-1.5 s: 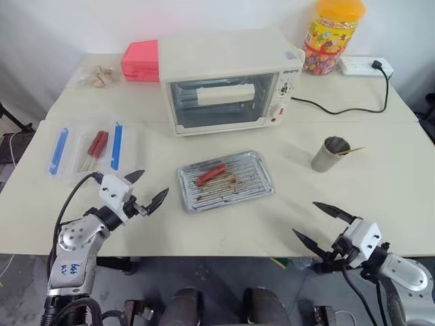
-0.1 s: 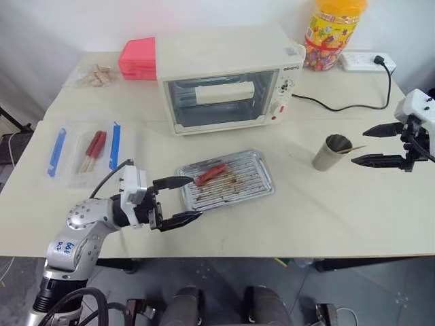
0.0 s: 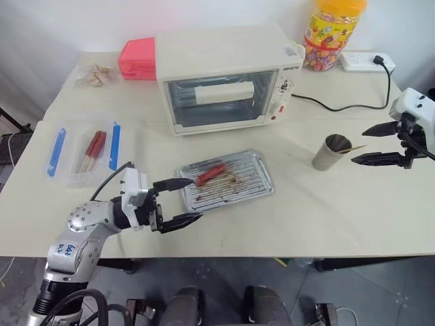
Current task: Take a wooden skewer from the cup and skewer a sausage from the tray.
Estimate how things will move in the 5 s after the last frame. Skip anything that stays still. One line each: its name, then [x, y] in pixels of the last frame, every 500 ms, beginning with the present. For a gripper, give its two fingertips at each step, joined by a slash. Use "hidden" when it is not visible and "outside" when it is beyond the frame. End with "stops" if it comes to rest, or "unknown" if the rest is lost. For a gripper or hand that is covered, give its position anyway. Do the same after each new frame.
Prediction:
wooden skewer: [341, 152] [337, 152] [334, 152] [343, 140] [344, 132] [304, 156] [255, 179] [222, 194] [220, 195] [213, 189] [167, 189]
metal cup: [332, 152] [327, 153] [321, 154] [314, 150] [305, 144] stops
left gripper: [194, 181]/[204, 214] [194, 182]/[204, 214] [194, 182]/[204, 215] [194, 183]/[205, 215] [179, 184]/[191, 214] [164, 185]/[178, 214] [182, 181]/[194, 214] [199, 183]/[209, 214] [207, 193]/[210, 203] [196, 193]/[198, 198] [153, 196]/[155, 200]
right gripper: [362, 134]/[351, 160] [357, 139]/[350, 156] [353, 145]/[348, 153] [361, 136]/[359, 141] [361, 130]/[358, 134] [319, 153]/[316, 158] [271, 175]/[268, 181] [240, 189]/[237, 196] [238, 190]/[235, 196] [247, 177]/[249, 200] [291, 164]/[285, 198]

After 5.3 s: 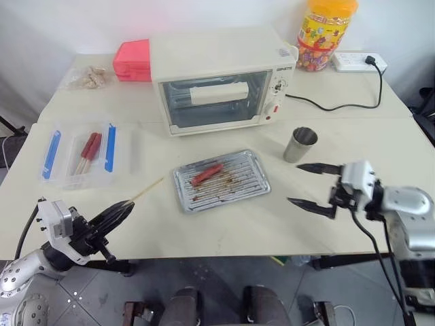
wooden skewer: [141, 194] [149, 190] [150, 189] [151, 188] [185, 197] [220, 205] [223, 203] stops
red sausage: [207, 175] [207, 175] [204, 176] [205, 180] [241, 189] [272, 199] [263, 201] stops
left gripper: [132, 200]/[135, 203] [139, 196]/[142, 200] [140, 197]/[143, 200] [142, 194]/[144, 198] [171, 199]/[173, 203] [202, 204]/[204, 209] [206, 202]/[208, 207] stops
right gripper: [296, 166]/[287, 198] [217, 165]/[219, 193] [200, 169]/[205, 191] [208, 175]/[210, 184] [246, 185]/[246, 192] [279, 194]/[278, 202] [270, 197]/[268, 206] stops

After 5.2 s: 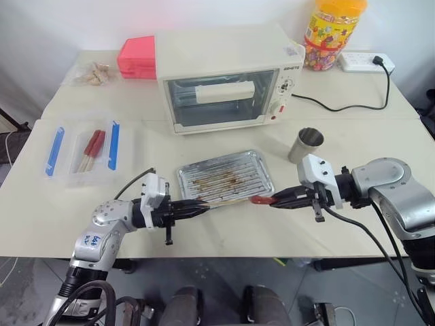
wooden skewer: [225, 202] [224, 202] [217, 204] [219, 204] [222, 204] [225, 203] [230, 199] [237, 195] [244, 197] [216, 190] [133, 158]
red sausage: [265, 200] [264, 201] [267, 203] [265, 203] [264, 204] [262, 202] [260, 196] [259, 194] [261, 197] [234, 186] [148, 145]
left gripper: [208, 202]/[210, 207] [207, 202]/[209, 207] [196, 204]/[198, 211] [200, 204]/[202, 210] [203, 203]/[205, 209] [206, 201]/[208, 207] [211, 196]/[213, 202] [219, 193]/[221, 199] [227, 195]/[229, 200] [200, 192]/[202, 197] [119, 170]/[122, 172]
right gripper: [271, 196]/[269, 205] [270, 197]/[268, 206] [273, 199]/[271, 209] [270, 200]/[268, 209] [269, 200]/[268, 209] [268, 198]/[267, 207] [267, 192]/[267, 200] [265, 190]/[265, 198] [258, 192]/[259, 203] [258, 187]/[260, 209] [272, 164]/[272, 203]

